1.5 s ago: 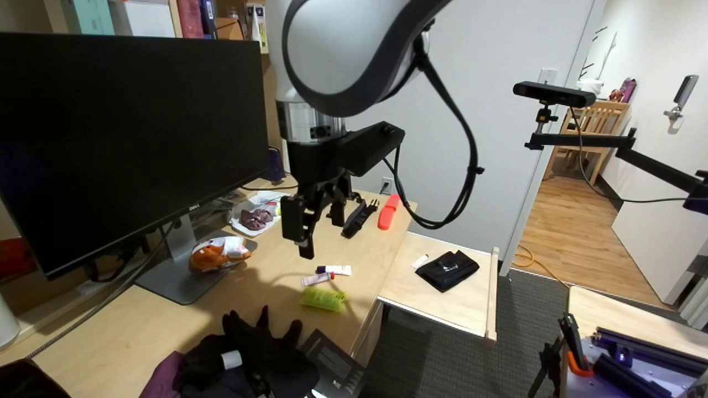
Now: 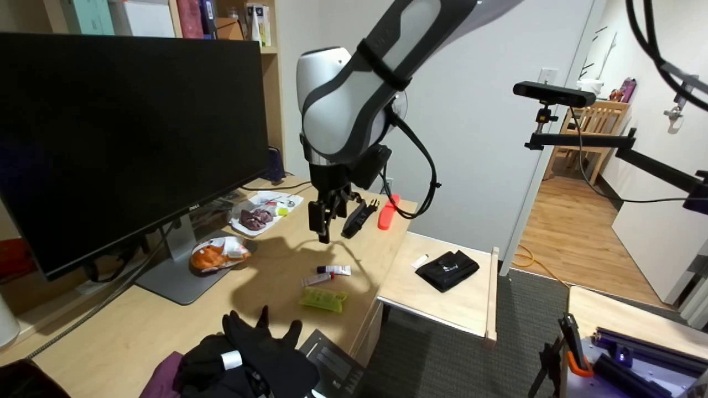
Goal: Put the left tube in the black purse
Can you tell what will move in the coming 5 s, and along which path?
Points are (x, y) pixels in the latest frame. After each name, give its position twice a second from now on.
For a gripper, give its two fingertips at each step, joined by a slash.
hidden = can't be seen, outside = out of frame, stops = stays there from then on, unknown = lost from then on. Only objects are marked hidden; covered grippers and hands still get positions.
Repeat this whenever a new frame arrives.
white tube with red cap: (317, 279) (317, 279) (317, 279) (317, 279) (317, 279) (317, 279) (317, 279) (318, 276) (321, 271) (346, 252) (372, 233)
white tube with black cap: (334, 270) (334, 270) (334, 270) (334, 270) (334, 270) (334, 270) (334, 270) (335, 269) (340, 263) (343, 263) (347, 263)
gripper: (342, 217)/(326, 241) (347, 227)/(334, 247) (348, 236)/(336, 256) (352, 241)/(345, 263) (347, 258)/(344, 281) (332, 265)/(329, 289) (320, 266)/(317, 289) (317, 269)/(316, 281) (320, 270)/(319, 273) (329, 263)/(328, 265) (355, 236)/(355, 238)

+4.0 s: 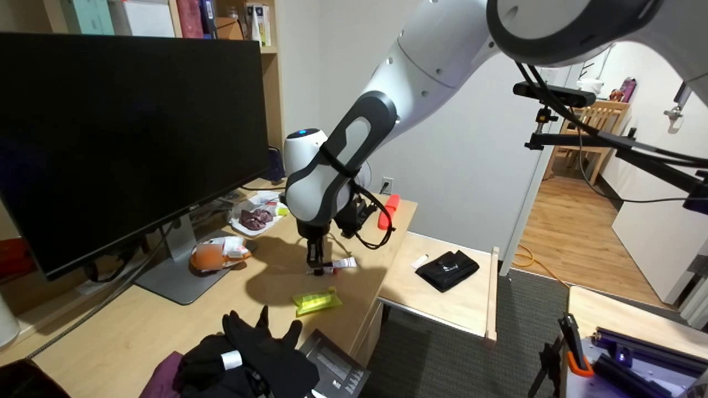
white tube with red cap: (321, 271) (346, 252) (372, 233) (395, 222) (413, 221) (425, 223) (430, 241) (433, 251) (435, 258) (437, 265) (436, 267)
gripper: (320, 270)/(319, 273) (329, 263)/(328, 265) (355, 236)/(355, 238) (404, 220)/(403, 222) (403, 221)/(403, 223) (423, 225)/(423, 226) (431, 241)/(431, 242) (426, 258)/(426, 260) (434, 268)/(434, 271) (435, 261)/(439, 273) (432, 244)/(439, 263)

